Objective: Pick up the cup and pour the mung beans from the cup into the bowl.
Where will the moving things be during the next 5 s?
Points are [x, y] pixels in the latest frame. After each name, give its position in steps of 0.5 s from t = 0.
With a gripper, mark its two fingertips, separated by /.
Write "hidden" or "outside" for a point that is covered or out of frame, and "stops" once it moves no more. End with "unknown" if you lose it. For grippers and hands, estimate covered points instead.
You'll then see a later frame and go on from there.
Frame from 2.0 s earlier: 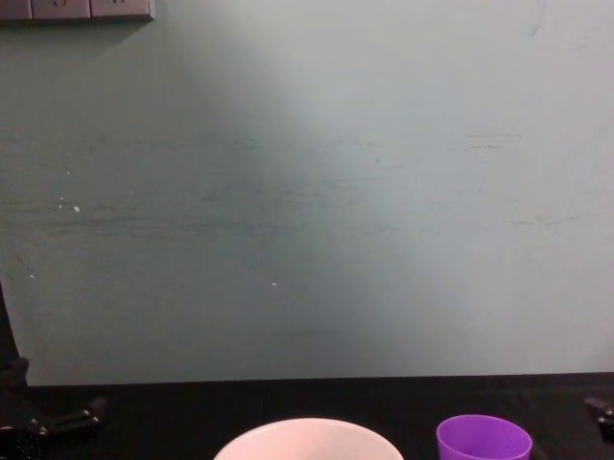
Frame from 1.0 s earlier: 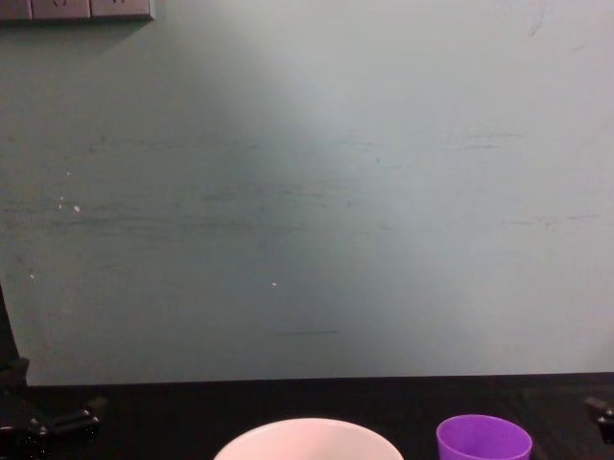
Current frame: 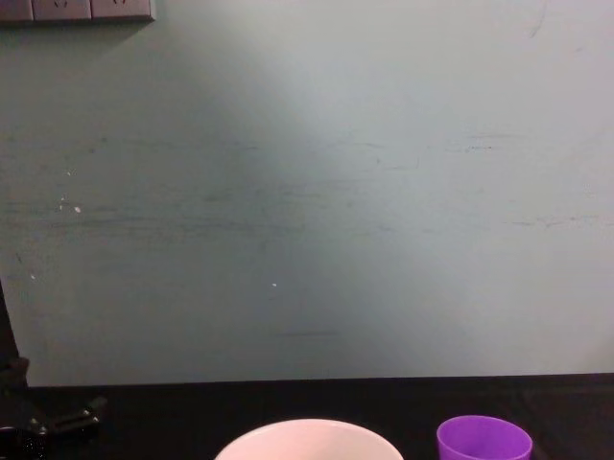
purple plastic cup: [484, 452] [484, 452] [484, 452] [484, 452] [484, 452] [484, 452] [484, 452] [483, 453] [492, 412] [509, 344] [524, 281]
right gripper: outside outside [526, 458]/[580, 443] [460, 458]/[516, 446] [441, 458]/[495, 434] [438, 458]/[490, 428] [434, 458]/[485, 428] [436, 458]/[483, 432] [448, 411]/[493, 387] [465, 328]/[511, 311] [480, 253]/[528, 240]

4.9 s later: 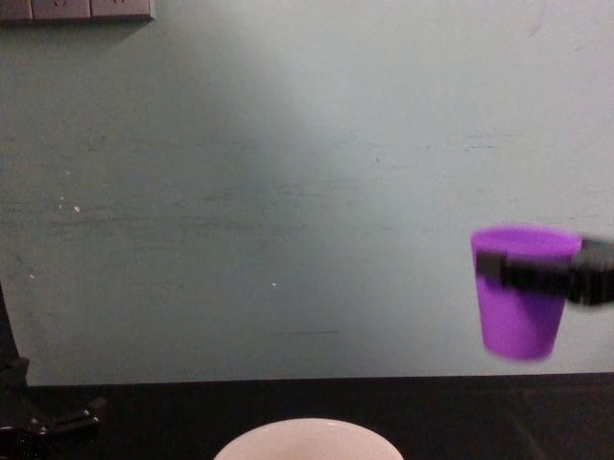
purple plastic cup: [522, 289] [530, 246] [533, 230] stops
right gripper: [479, 263]/[526, 249] [486, 215]/[535, 205] [488, 197]/[539, 189] stops

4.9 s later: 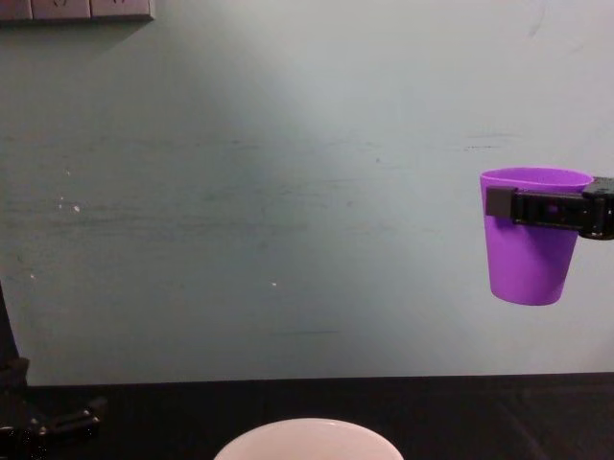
purple plastic cup: [532, 233] [532, 233] [532, 233] [532, 233] [532, 233] [519, 232] [479, 241] [426, 266] [404, 291] [396, 320] [388, 343]
right gripper: [487, 201]/[538, 192] [487, 201]/[538, 192] [487, 201]/[538, 192] [487, 201]/[538, 192] [487, 201]/[538, 192] [475, 200]/[522, 191] [435, 216]/[477, 200] [384, 268]/[420, 223] [369, 322]/[393, 248] [369, 360]/[377, 278] [368, 383]/[362, 302]

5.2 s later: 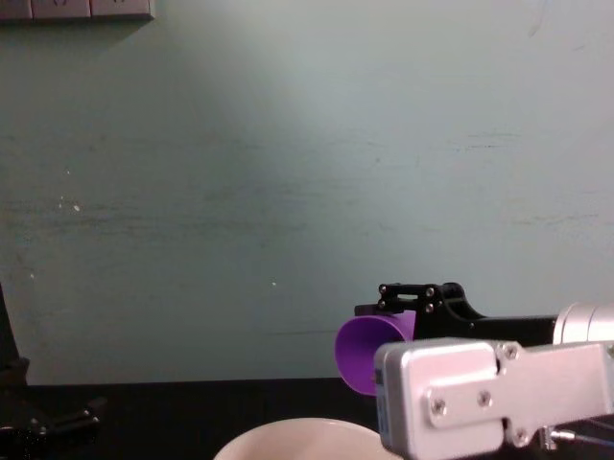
purple plastic cup: [384, 351] [377, 360] [374, 363] [373, 362] [372, 361] [372, 360] [372, 356] [370, 345] [368, 333] [370, 326] [380, 306]
mung beans: hidden [385, 377] [376, 385] [375, 386] [374, 387] [371, 390] [370, 390] [366, 389] hidden hidden hidden
right gripper: [367, 389]/[356, 310] [366, 397]/[346, 322] [365, 399]/[341, 327] [365, 399]/[339, 329] [364, 399]/[338, 329] [364, 398]/[337, 329] [363, 395]/[336, 328] [361, 387]/[332, 321] [358, 379]/[328, 313] [360, 375]/[323, 315] [368, 362]/[337, 288]

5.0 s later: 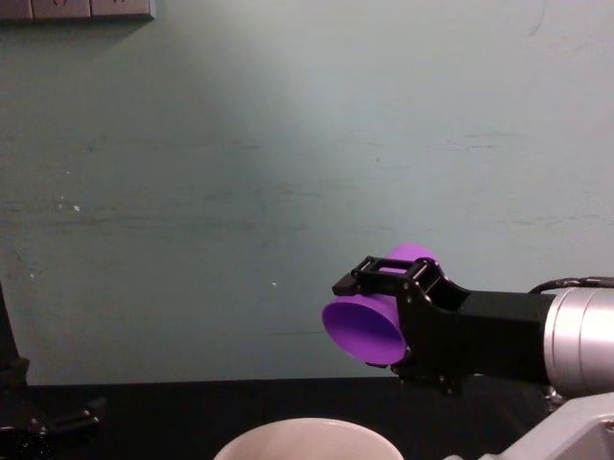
purple plastic cup: [380, 306] [379, 302] [430, 281] [467, 297] [465, 300] [483, 298] [486, 343] [468, 422] [464, 442] [468, 445] [471, 447]
right gripper: [368, 362]/[337, 288] [366, 356]/[342, 277] [396, 312]/[415, 234] [424, 287]/[460, 251] [421, 286]/[459, 255] [440, 282]/[483, 253] [444, 328]/[489, 298] [428, 409]/[472, 379] [425, 439]/[470, 408] [425, 442]/[472, 410] [425, 446]/[473, 412]

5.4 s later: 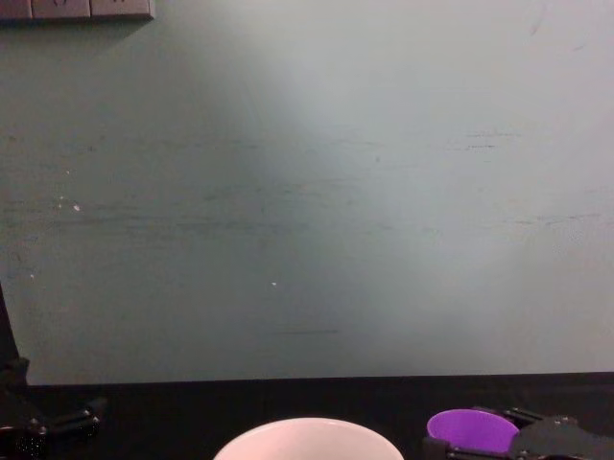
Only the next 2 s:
right gripper: [425, 448]/[475, 414] [440, 398]/[494, 369] [461, 357]/[517, 333] [501, 352]/[558, 329] [541, 347]/[598, 325]

